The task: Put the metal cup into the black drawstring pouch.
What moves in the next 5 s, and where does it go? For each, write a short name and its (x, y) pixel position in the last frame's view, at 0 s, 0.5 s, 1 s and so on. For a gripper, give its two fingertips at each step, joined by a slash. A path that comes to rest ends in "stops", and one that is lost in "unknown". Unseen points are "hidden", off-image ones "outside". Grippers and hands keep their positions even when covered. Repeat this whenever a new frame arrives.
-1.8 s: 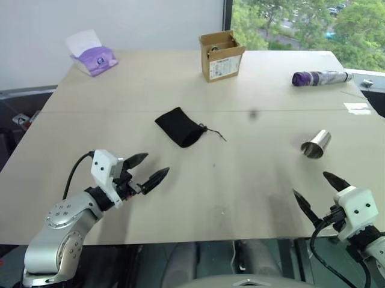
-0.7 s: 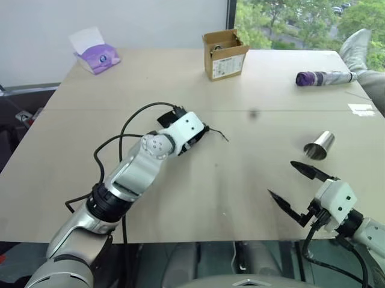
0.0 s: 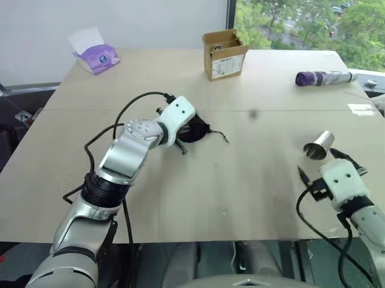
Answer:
black drawstring pouch: (186, 125) (188, 122) (194, 116) (203, 116) (203, 116) (199, 115) (195, 117) (193, 114) (191, 115) (189, 120) (185, 119)
metal cup: (319, 146) (323, 143) (266, 125) (218, 121) (221, 125) (216, 129) (206, 130) (197, 124) hidden hidden hidden
left gripper: (189, 125)/(192, 129) (189, 121)/(192, 125) (199, 110)/(201, 113) (211, 112)/(211, 116) (209, 113)/(210, 116) (207, 115)/(208, 119) (207, 118)/(208, 121) (210, 119)/(211, 122) (209, 123)/(209, 126) (206, 116)/(206, 119) (201, 116)/(202, 119)
right gripper: (297, 166)/(330, 149) (319, 143)/(329, 139) (275, 123)/(280, 119) (226, 118)/(230, 113) (230, 124)/(234, 120) (224, 130)/(228, 126) (212, 131)/(216, 127) (203, 126)/(207, 122) (200, 127)/(204, 123) (197, 124)/(201, 120) (189, 122)/(194, 117)

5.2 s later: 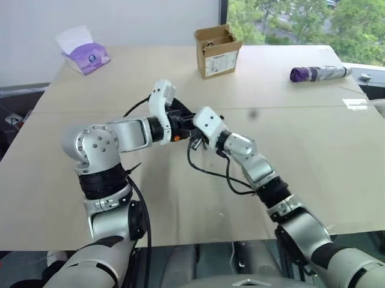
black drawstring pouch: (183, 118) (199, 126) (194, 117) (192, 112) (189, 108) (194, 100) (195, 108) (213, 126) (237, 140) (238, 142) (239, 143)
metal cup: hidden hidden hidden (193, 114) (190, 110) (194, 101) (195, 109) (198, 119) hidden hidden hidden
left gripper: (199, 118)/(199, 121) (202, 117)/(202, 120) (194, 105)/(195, 108) (189, 98)/(190, 101) (186, 94)/(187, 97) (190, 85)/(191, 88) (193, 95)/(194, 98) (214, 105)/(218, 111) (249, 100)/(257, 113) (264, 101)/(269, 113) (268, 103)/(271, 112)
right gripper: (185, 122)/(190, 116) (196, 130)/(210, 111) (200, 128)/(213, 117) (208, 120)/(214, 111) (221, 116)/(224, 114) (200, 124)/(213, 116) (218, 112)/(222, 109) (249, 102)/(252, 99) (258, 90)/(261, 86) (261, 90)/(264, 85) (262, 90)/(265, 85)

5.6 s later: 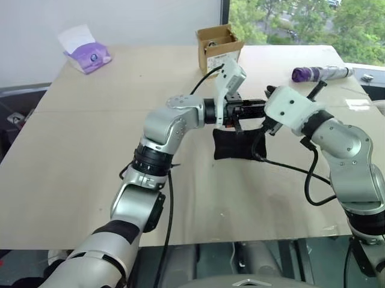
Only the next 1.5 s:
black drawstring pouch: (239, 144) (234, 145) (226, 147) (222, 148)
left gripper: (273, 105)/(274, 110) (260, 108)/(266, 117) (243, 112)/(256, 126) (212, 114)/(230, 128)
right gripper: (265, 91)/(268, 86) (271, 110)/(281, 102) (280, 133)/(298, 123) (289, 163)/(312, 150)

